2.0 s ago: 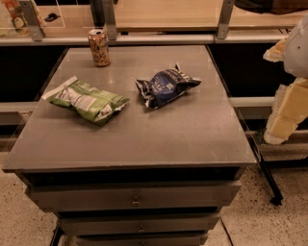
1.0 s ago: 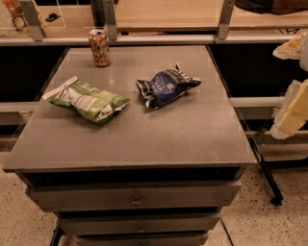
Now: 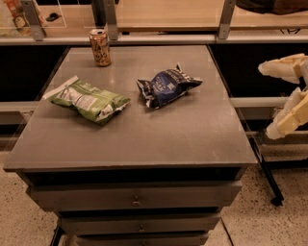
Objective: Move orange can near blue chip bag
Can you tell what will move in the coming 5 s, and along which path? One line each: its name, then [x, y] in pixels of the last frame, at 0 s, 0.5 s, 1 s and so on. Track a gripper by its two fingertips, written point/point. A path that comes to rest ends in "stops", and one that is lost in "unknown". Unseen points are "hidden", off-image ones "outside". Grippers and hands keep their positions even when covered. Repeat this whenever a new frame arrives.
robot gripper: [269, 135]/[259, 68] [264, 129]/[251, 70] [259, 126]/[246, 69] [256, 124]/[243, 70] [248, 121]/[237, 68] [231, 114]/[226, 65] [203, 105]/[210, 59] [183, 96]/[193, 54] [166, 86]/[177, 48] [148, 77]/[161, 43] [129, 71]/[146, 38]

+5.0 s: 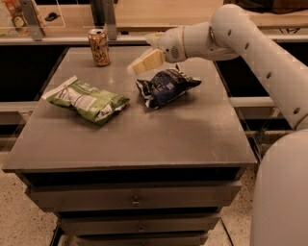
robot gripper: [129, 71]/[146, 38] [121, 68]/[141, 38] [119, 67]/[139, 38] [109, 62]/[133, 36] [95, 57]/[123, 33] [93, 55]/[120, 34] [91, 54]/[117, 35] [90, 53]/[113, 34] [87, 51]/[110, 33] [82, 52]/[106, 31] [80, 50]/[100, 32]

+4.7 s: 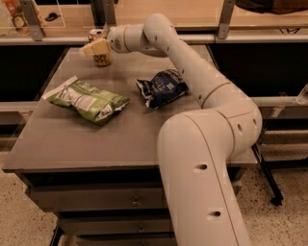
orange can: [99, 48] [97, 48] [95, 49] [95, 48] [97, 48] [98, 48] [98, 49] [93, 54] [90, 62] [88, 64] [88, 64]
robot gripper: [80, 52]/[104, 31] [80, 49]/[98, 33] [79, 46]/[91, 35] [82, 45]/[93, 35] [85, 43]/[96, 33] [86, 44]/[96, 33] [85, 46]/[96, 34] [81, 50]/[91, 39] [77, 59]/[88, 46] [76, 61]/[86, 49] [76, 61]/[86, 49]

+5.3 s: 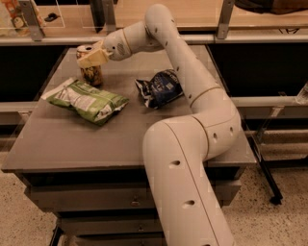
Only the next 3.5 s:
orange can: [90, 66] [90, 66] [90, 66] [96, 66] [112, 67] [133, 68] [145, 74] [148, 79]
robot gripper: [78, 63]/[88, 50] [78, 63]/[88, 50] [78, 63]/[88, 50] [84, 63]/[94, 50] [100, 63]/[110, 50] [119, 64]/[130, 50] [131, 67]/[144, 53] [134, 74]/[147, 59]

